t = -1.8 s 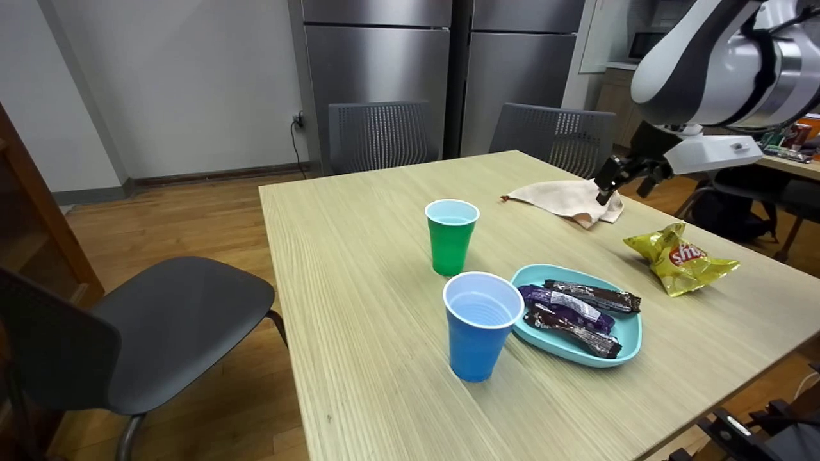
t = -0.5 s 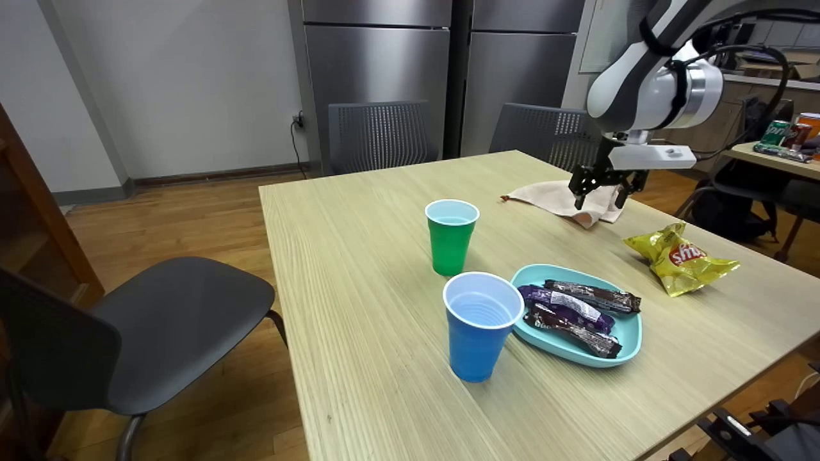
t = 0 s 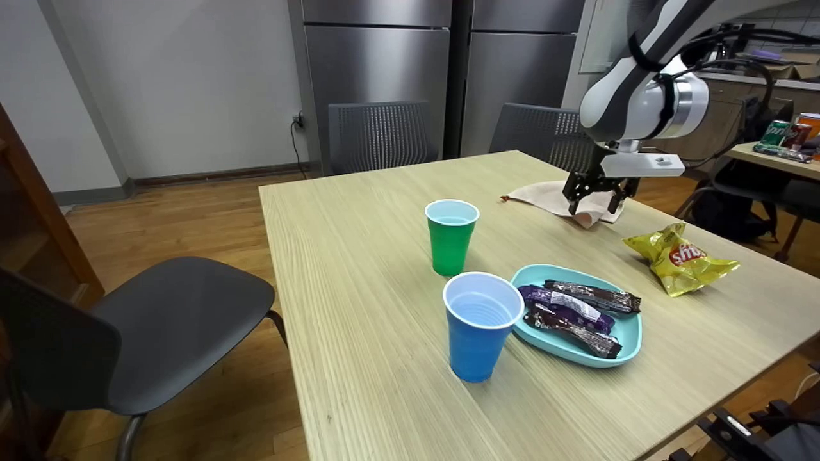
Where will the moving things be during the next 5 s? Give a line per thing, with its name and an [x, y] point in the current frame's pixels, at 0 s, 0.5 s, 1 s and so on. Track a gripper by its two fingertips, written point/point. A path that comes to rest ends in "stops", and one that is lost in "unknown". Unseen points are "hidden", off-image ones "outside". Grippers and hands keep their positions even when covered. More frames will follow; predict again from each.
pale pink towel: [571, 201] [571, 201] [572, 201] [573, 201] [576, 201] [577, 200] [577, 203] [578, 210] [574, 215] [568, 221] [566, 223]
gripper: [609, 211]/[574, 214] [603, 214]/[569, 216] [590, 217]/[577, 218] [585, 216]/[583, 217] [596, 211]/[594, 211] [599, 199]/[597, 199] [599, 190]/[597, 191] [602, 188]/[600, 188] [596, 193]/[594, 193] [584, 198]/[582, 199] [580, 199]/[578, 199]

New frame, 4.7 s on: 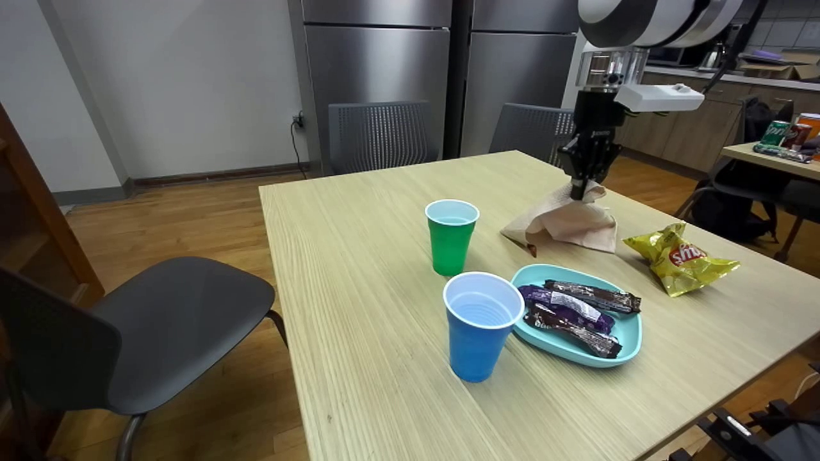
pale pink towel: [565, 223] [566, 223] [569, 225] [577, 230] [584, 229] [586, 231] [591, 224] [594, 217] [593, 209] [594, 203] [598, 204]
gripper: [580, 198]/[578, 198] [581, 197]/[579, 197] [593, 193]/[592, 193] [610, 203]/[608, 204] [620, 198]/[619, 200] [622, 186]/[621, 188] [630, 168]/[629, 170] [632, 162]/[631, 164] [634, 149]/[632, 150] [641, 137]/[640, 138] [652, 136]/[651, 137]

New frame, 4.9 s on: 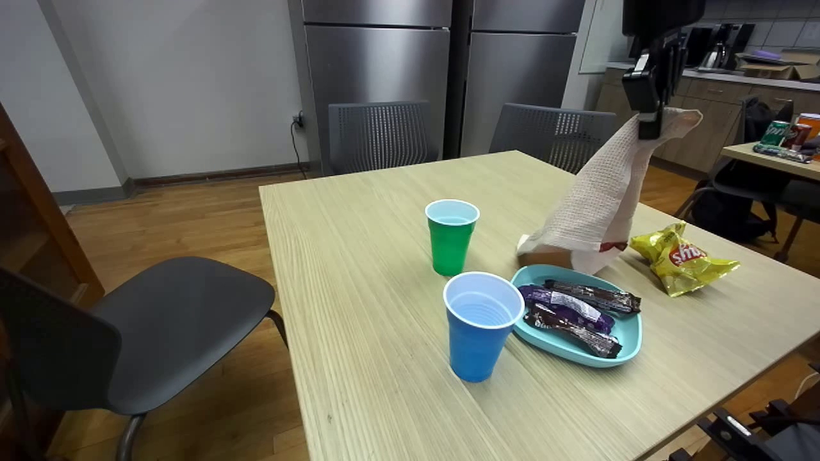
pale pink towel: [598, 202] [597, 212] [596, 222] [594, 231] [588, 243] [583, 254] [578, 266] [581, 281] [584, 296] [584, 317] [584, 330]
gripper: [650, 135]/[649, 137] [655, 156]/[654, 158] [642, 173]/[641, 174] [634, 176]/[633, 178] [625, 193]/[624, 195] [619, 211]/[618, 213] [615, 235]/[615, 237] [628, 260]/[628, 262] [644, 286]/[644, 288] [649, 300]/[651, 306] [640, 280]/[647, 304]

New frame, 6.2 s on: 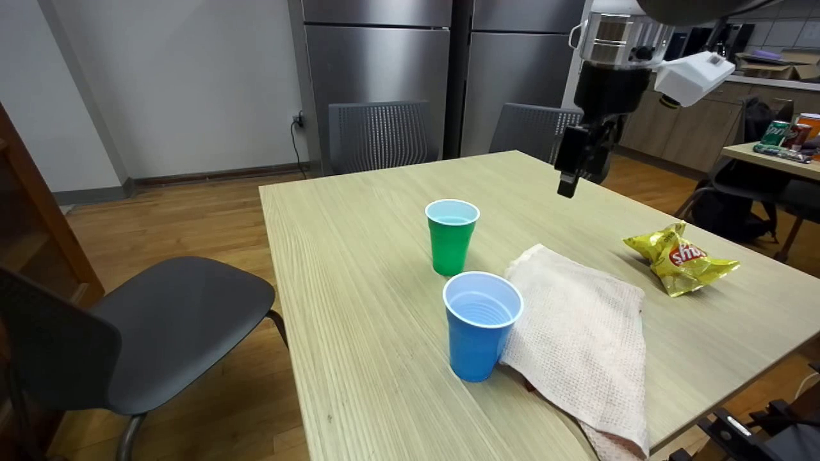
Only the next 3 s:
gripper: [590, 174]/[567, 196] [615, 160]/[587, 178] stops

